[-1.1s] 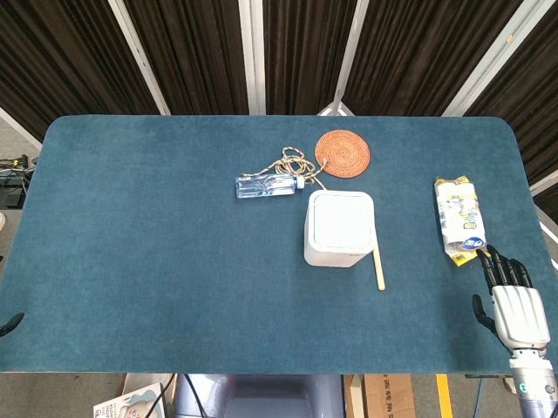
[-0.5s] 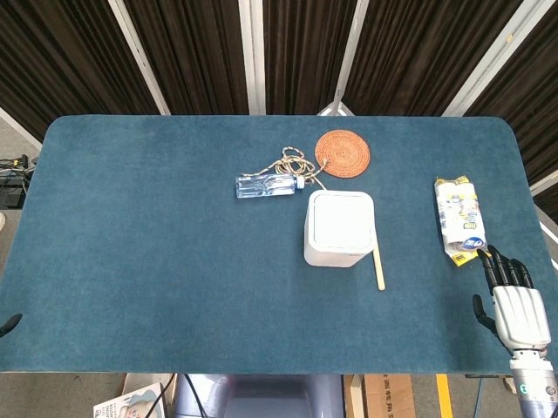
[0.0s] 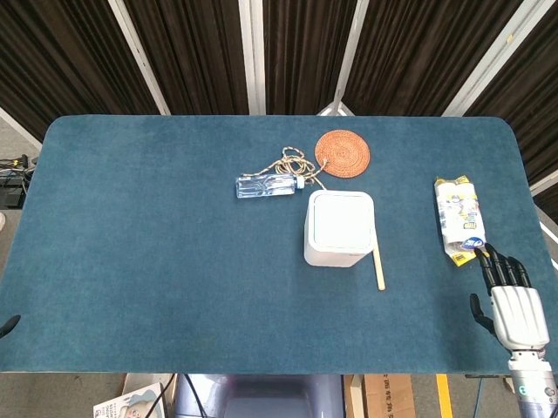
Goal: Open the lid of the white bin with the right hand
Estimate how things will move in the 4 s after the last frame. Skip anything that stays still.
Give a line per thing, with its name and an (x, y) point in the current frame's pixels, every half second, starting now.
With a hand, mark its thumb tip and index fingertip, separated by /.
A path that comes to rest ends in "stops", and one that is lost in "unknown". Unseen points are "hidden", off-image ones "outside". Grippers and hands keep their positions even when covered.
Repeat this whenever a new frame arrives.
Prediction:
right robot hand: (473, 295)/(476, 249) (458, 275)/(456, 227) (410, 269)/(391, 230) (378, 276)/(355, 238) (373, 274)/(351, 241) (372, 273)/(353, 244) (378, 260)/(357, 228) (429, 270)/(424, 226) (459, 290)/(458, 246)

